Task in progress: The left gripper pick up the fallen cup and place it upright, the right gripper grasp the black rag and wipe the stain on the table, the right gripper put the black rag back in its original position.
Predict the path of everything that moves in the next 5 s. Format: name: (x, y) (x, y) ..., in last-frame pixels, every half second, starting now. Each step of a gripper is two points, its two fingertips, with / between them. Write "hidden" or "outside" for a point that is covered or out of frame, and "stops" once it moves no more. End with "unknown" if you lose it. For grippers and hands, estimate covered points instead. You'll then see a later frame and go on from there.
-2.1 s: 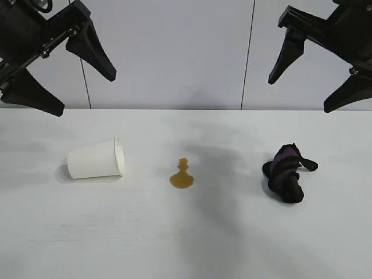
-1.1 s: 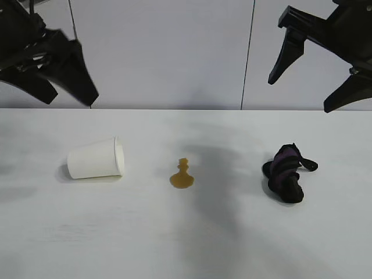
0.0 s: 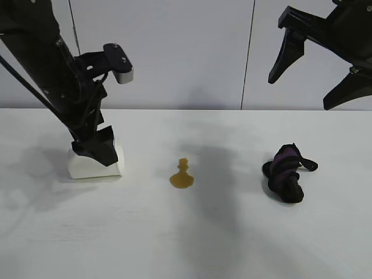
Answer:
white paper cup: (96, 159) (98, 168) (101, 161) (107, 106) (114, 121) (123, 161) (121, 170) (106, 177) (96, 180) stops
robot's left gripper: (111, 154)/(119, 179) (113, 170)/(118, 189) (120, 146)/(127, 157) (127, 94)/(134, 100) (137, 131)/(140, 140) (135, 159)/(137, 170) (135, 164)/(138, 180) (114, 111)/(129, 110) (68, 107)/(100, 95) (82, 115)/(114, 103) (82, 115)/(114, 103)
robot's right gripper: (281, 91)/(316, 107) (281, 91)/(316, 107) (281, 91)/(316, 107) (281, 89)/(315, 104) (281, 88)/(315, 103) (281, 88)/(315, 103) (281, 88)/(315, 102) (281, 88)/(315, 102) (282, 113)/(317, 125) (286, 157)/(320, 165) (281, 165)/(310, 173)

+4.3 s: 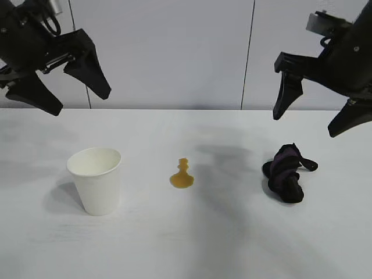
black rag: (287, 173) (287, 173) (287, 173) (282, 177) (226, 172) (186, 168) (211, 170) (206, 174) (206, 176) (218, 175) (223, 174)
robot's right gripper: (287, 139)/(321, 148) (283, 162)/(314, 170) (277, 173)/(300, 179) (270, 177)/(277, 178) (196, 127)/(202, 129) (178, 172)/(184, 172) (219, 165)/(225, 165) (167, 185)/(173, 185) (202, 174)/(208, 174) (212, 166)/(230, 166) (238, 110)/(271, 112)

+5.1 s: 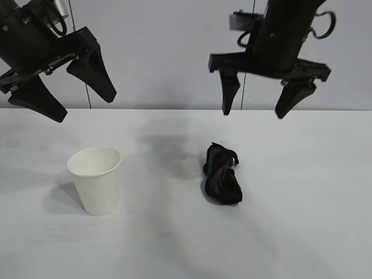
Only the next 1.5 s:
robot's right gripper: (247, 92)/(281, 96) (238, 129)/(271, 140) (236, 117)/(269, 129) (236, 117)/(269, 129)

